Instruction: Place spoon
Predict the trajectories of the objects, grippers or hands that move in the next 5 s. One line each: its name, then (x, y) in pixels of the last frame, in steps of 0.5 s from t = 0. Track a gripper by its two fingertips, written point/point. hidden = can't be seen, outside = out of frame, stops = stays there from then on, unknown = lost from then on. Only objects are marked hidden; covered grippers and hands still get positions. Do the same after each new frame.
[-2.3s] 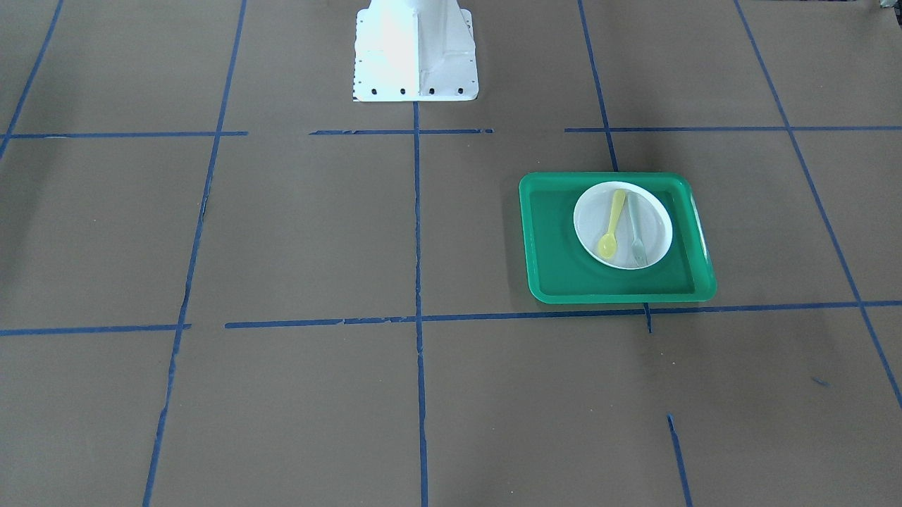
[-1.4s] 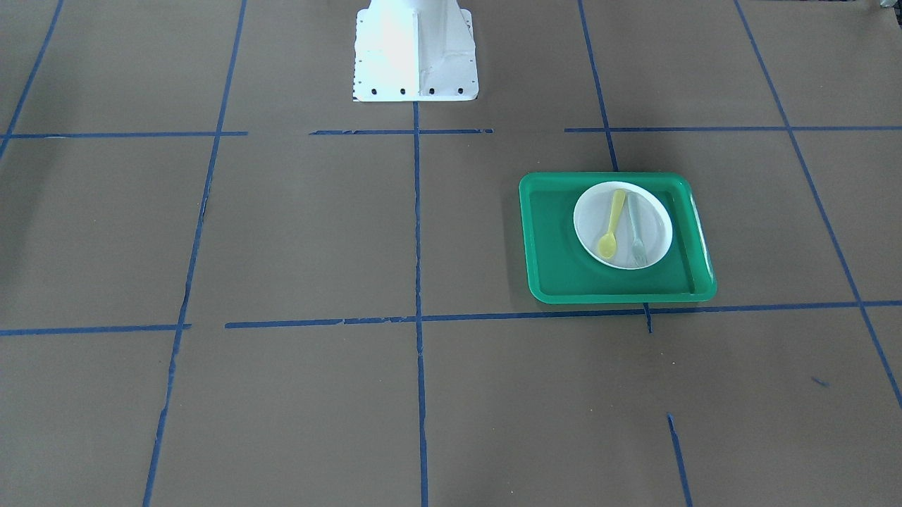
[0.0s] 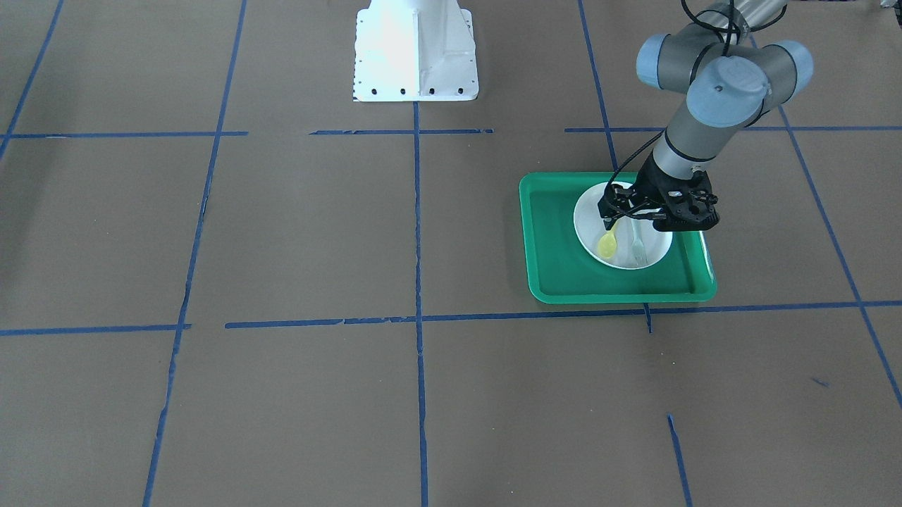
yellow plastic spoon: (612, 227) (612, 227) (612, 227) (610, 227) (608, 228) (604, 226) (598, 219) (591, 215) (578, 222) (564, 230) (556, 234)
robot's left gripper: (655, 230)/(608, 231) (631, 228)/(592, 228) (624, 228)/(589, 228) (623, 232)/(589, 231) (614, 232)/(594, 232) (608, 231)/(600, 230) (610, 220)/(603, 219) (590, 221)/(582, 220) (568, 237)/(560, 237) (561, 239)/(553, 239) (558, 239)/(551, 239)

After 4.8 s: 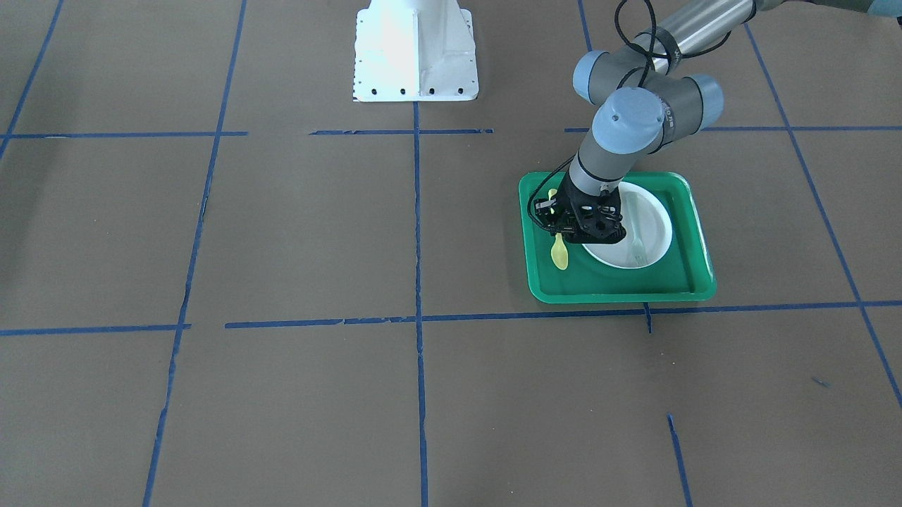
robot's left gripper: (560, 239)/(552, 239) (556, 241)/(548, 241) (556, 240)/(546, 240) (558, 237)/(543, 236) (575, 223)/(556, 222) (656, 213)/(599, 213) (787, 217)/(717, 213) outside outside outside outside

